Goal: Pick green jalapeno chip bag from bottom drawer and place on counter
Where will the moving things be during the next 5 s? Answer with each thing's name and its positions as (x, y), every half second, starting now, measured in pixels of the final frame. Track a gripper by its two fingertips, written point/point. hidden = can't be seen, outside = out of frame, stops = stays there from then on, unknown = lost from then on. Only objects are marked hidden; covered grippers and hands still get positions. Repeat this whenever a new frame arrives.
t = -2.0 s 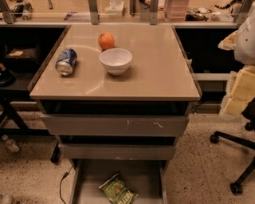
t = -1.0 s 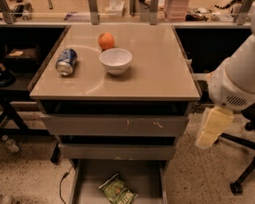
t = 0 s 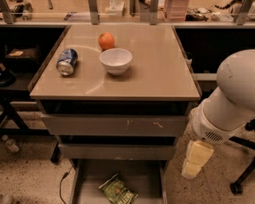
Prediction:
robot gripper with yellow fingers: (188, 176)/(191, 115) (170, 196)/(176, 147) (158, 202)/(163, 169) (154, 202)/(160, 172) (144, 202)/(151, 179) (137, 202)/(145, 181) (135, 202)/(143, 182) (131, 202)/(140, 183) (126, 202)/(135, 184) (122, 202)/(132, 184) (120, 202)/(130, 185)

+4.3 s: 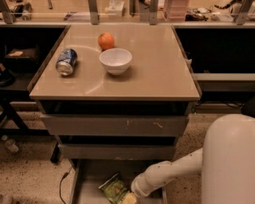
green jalapeno chip bag: (118, 192) (118, 192) (118, 192) (118, 192) (118, 192) (118, 192) (118, 192) (118, 192) (115, 194) (111, 197) (110, 198)
robot gripper with yellow fingers: (123, 202)/(132, 184) (121, 202)/(130, 185) (119, 202)/(128, 186) (118, 202)/(127, 186) (117, 202)/(126, 188) (113, 202)/(124, 189) (111, 202)/(122, 189) (111, 202)/(122, 190) (109, 202)/(119, 191) (108, 202)/(115, 194) (109, 201)/(113, 196)

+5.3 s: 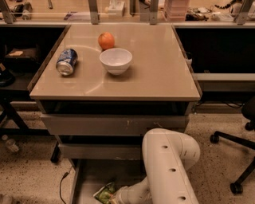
green jalapeno chip bag: (110, 198) (112, 197) (117, 192) (121, 187) (124, 186) (128, 183) (132, 180) (136, 177) (137, 176) (138, 169) (139, 162)
robot gripper with yellow fingers: (110, 200)/(112, 197) (112, 198)/(114, 195) (116, 192)/(118, 189) (120, 187)/(122, 184) (123, 185)/(125, 182) (128, 182)/(130, 179) (132, 179)/(134, 176) (136, 177)/(138, 174) (138, 175)/(140, 172) (138, 168)/(140, 165) (139, 161)/(141, 157)

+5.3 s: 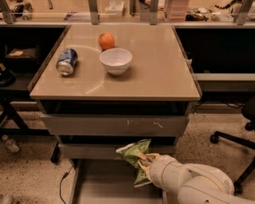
green jalapeno chip bag: (139, 161) (137, 145) (137, 125) (142, 107) (144, 96) (150, 77) (153, 61) (150, 56) (152, 59) (154, 62) (153, 64)
robot gripper with yellow fingers: (139, 161)/(141, 157) (137, 145)/(140, 141) (137, 127)/(140, 122) (143, 108)/(146, 103) (145, 97)/(148, 92) (151, 78)/(154, 73) (154, 62)/(157, 57) (152, 56)/(155, 51) (153, 59)/(156, 54) (154, 63)/(158, 56) (151, 65)/(160, 55)

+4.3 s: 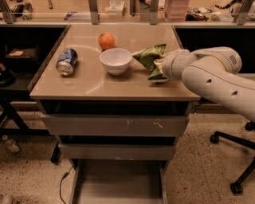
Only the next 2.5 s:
robot gripper with yellow fingers: (155, 62)/(157, 57) (152, 64)/(159, 56) (149, 67)/(161, 55) (147, 67)/(164, 51) (145, 63)/(169, 42) (143, 58)/(174, 33)

